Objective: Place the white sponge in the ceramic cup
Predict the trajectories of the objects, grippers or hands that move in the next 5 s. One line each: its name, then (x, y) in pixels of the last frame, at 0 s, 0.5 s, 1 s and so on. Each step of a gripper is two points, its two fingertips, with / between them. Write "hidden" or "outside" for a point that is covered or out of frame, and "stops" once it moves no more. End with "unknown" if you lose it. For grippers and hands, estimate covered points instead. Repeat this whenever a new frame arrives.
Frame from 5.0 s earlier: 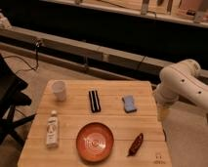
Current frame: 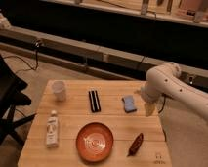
robot's right gripper: (146, 115)/(135, 95) (145, 115)/(134, 95) (143, 114)/(132, 94) (142, 114)/(131, 95) (140, 114)/(129, 95) (139, 113)/(128, 95) (138, 113)/(127, 95) (137, 113)/(126, 95) (136, 113)/(125, 96) stops

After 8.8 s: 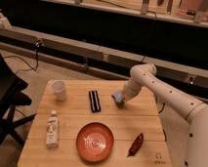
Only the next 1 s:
blue sponge: (118, 99) (113, 98) (111, 95)
robot's right gripper: (123, 101)/(121, 100) (120, 100)/(119, 98) (119, 97)/(118, 96)

